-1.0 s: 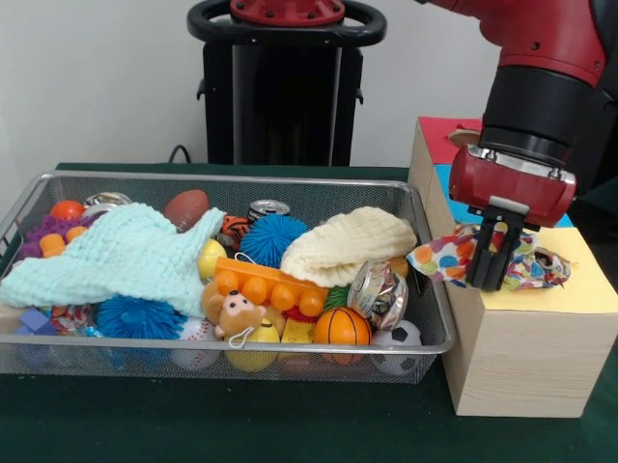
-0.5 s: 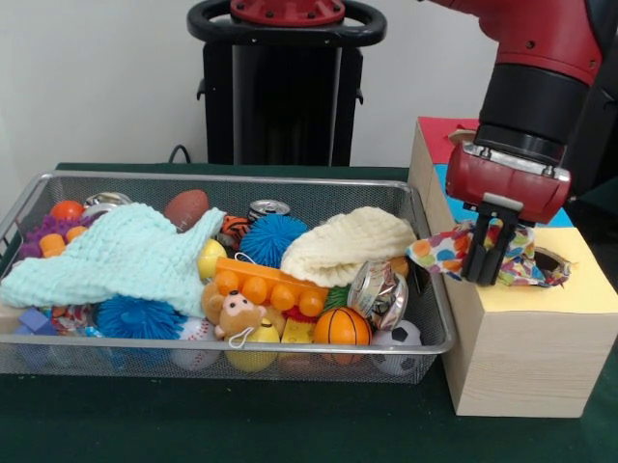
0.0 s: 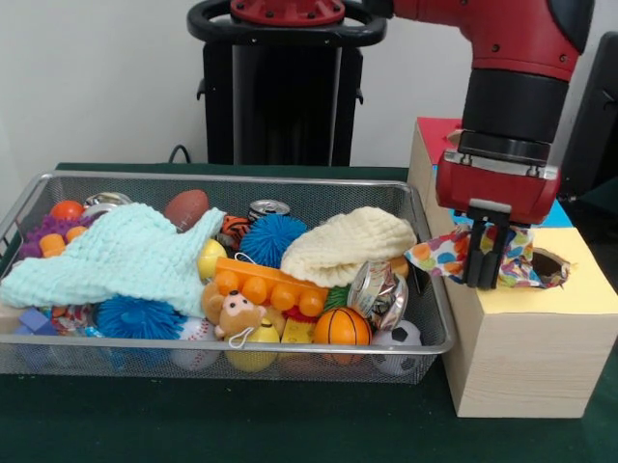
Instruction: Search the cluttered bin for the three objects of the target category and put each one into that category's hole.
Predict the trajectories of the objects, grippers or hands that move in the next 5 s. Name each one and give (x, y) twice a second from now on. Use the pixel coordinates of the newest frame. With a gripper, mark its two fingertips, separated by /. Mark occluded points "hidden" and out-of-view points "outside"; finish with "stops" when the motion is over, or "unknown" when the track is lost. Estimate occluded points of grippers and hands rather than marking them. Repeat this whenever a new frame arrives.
colorful polka-dot cloth: (484, 257) (484, 258) (491, 256) (503, 248) (522, 245) (528, 244) (526, 246) (528, 252) (527, 260) (526, 264) (530, 264)
gripper: (471, 284)/(471, 284) (472, 287)/(472, 287) (479, 287)/(479, 287) (507, 275)/(507, 275) (553, 263)/(553, 263) (541, 265)/(541, 265) (535, 272)/(535, 272) (529, 284)/(529, 284) (520, 308)/(520, 308) (525, 316)/(525, 316) (531, 312)/(531, 312)

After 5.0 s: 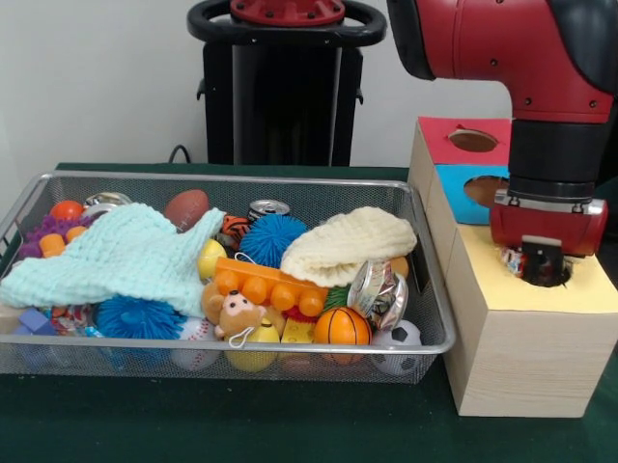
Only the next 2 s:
colorful polka-dot cloth: (530, 264) (529, 251) (535, 249) (528, 246) (529, 245)
gripper: (530, 313)/(530, 313) (535, 284)/(535, 284) (539, 260)/(539, 260) (550, 232)/(550, 232) (569, 212)/(569, 212)

